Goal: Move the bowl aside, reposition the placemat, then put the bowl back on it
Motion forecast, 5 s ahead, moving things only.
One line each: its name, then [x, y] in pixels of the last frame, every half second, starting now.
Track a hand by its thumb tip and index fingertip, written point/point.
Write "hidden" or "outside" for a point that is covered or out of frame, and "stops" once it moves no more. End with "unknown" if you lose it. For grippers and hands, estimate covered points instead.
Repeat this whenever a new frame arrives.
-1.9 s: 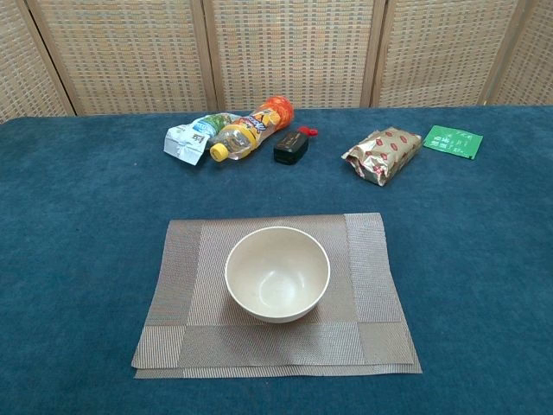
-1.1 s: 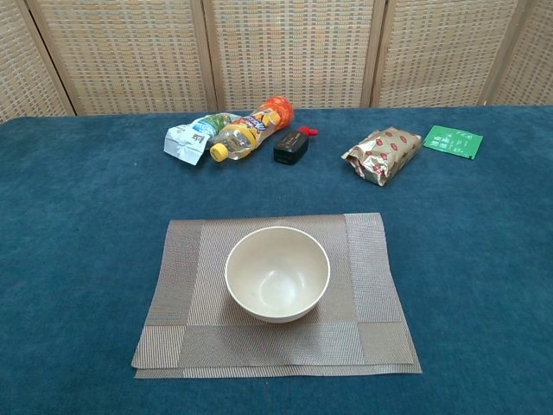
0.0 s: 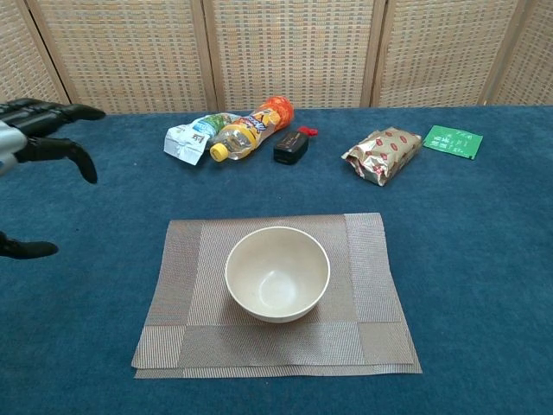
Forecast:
cream bowl: [277, 274] [277, 274] [277, 274] [288, 271] [272, 268] [183, 215] [56, 182] [0, 197] [0, 226] [11, 233] [13, 229]
left robot hand: [55, 249]/[93, 181] [160, 290]/[194, 239] [207, 303]/[238, 264] [238, 299]/[248, 280] [229, 290]/[232, 279] [142, 244]/[147, 233] [25, 215]/[26, 204] outside outside outside outside

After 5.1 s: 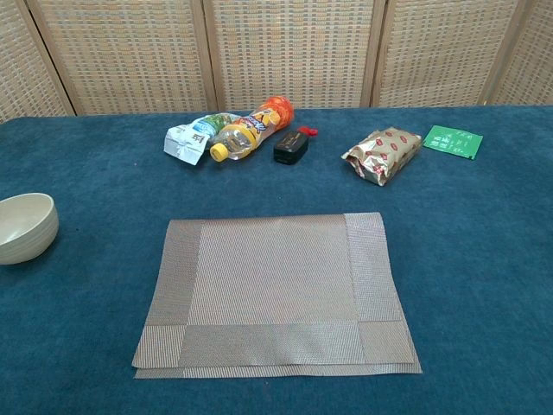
woven beige placemat: [276, 296] [276, 296] [276, 296] [277, 296] [277, 295] [278, 295] [279, 294] [279, 294] [278, 294] [271, 285] [272, 245]
left robot hand: outside [49, 272]/[94, 204] [106, 346]/[141, 298] [117, 369]/[149, 326] [135, 368]/[159, 334] [146, 363]/[165, 338] [150, 354]/[164, 338] [150, 335]/[153, 331] [153, 291]/[156, 287] [163, 164]/[166, 159] [166, 109]/[168, 103]

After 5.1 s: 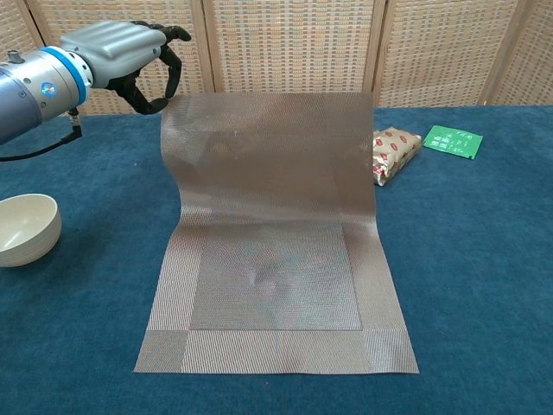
woven beige placemat: [273, 236] [275, 250] [276, 252] [276, 252] [276, 252] [276, 252] [276, 252] [276, 252] [274, 249] [272, 247] [270, 246]
left robot hand: [166, 102]/[168, 96] [155, 119]/[180, 56] [89, 129]/[117, 41] outside outside outside outside outside outside outside outside
right robot hand: outside outside outside outside [551, 316]/[515, 195] [487, 365]/[426, 232] [429, 384]/[372, 253] [405, 384]/[357, 261] [390, 368]/[348, 255] [379, 350]/[339, 255] [369, 335]/[350, 283]

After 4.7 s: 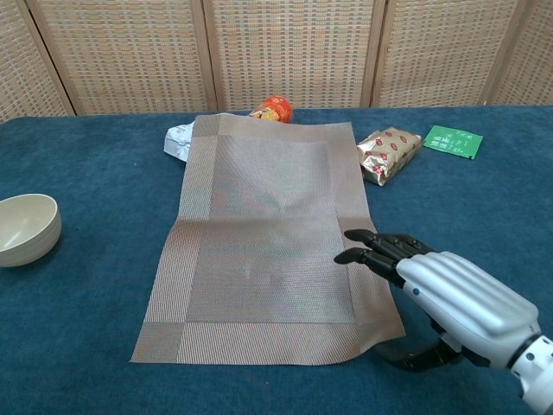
woven beige placemat: [271, 247] [270, 246] [269, 245] [272, 246] [290, 253] [374, 273] [406, 274] [399, 274] [397, 278] stops
left robot hand: outside outside outside outside outside outside outside outside outside [22, 205]/[68, 101] [93, 222]/[147, 137]
right robot hand: [375, 345]/[336, 259] [365, 329]/[359, 299] [370, 313]/[367, 303] [381, 312]/[378, 306] [424, 302]/[419, 293] [513, 244]/[512, 233] [550, 189]/[541, 181] [533, 188]/[507, 148] outside outside outside

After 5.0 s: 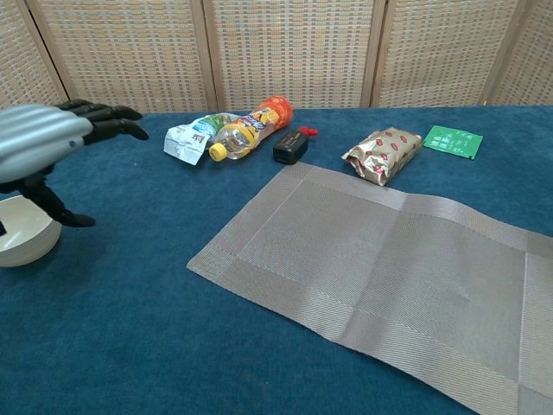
woven beige placemat: [397, 278] [397, 278] [397, 278] [397, 278] [397, 278] [393, 279] [357, 283] [331, 291] [331, 312] [339, 322] [342, 325]
left robot hand: [93, 222]/[147, 137] [149, 251]/[203, 181] [174, 271]/[226, 209] [205, 264]/[247, 218] [209, 257]/[230, 230] [207, 250]/[213, 239] [164, 241]/[171, 229] [133, 273]/[144, 259] [135, 335]/[150, 320] [138, 375]/[159, 359] [137, 391]/[161, 375]

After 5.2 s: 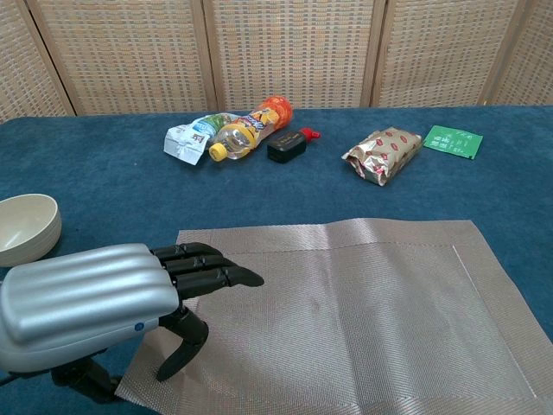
cream bowl: [16, 230] [16, 230] [16, 230] [16, 230] [16, 230] [16, 230] [20, 220] [42, 203] [163, 224] [285, 270] [335, 291]
left robot hand: [135, 393]/[160, 378] [128, 399]/[251, 273] [47, 311]/[145, 184] outside outside [0, 258]/[0, 237] [2, 256]/[0, 241] [26, 243]/[18, 231] [139, 267]/[133, 256] [249, 312]/[247, 303] [295, 331]/[293, 322]

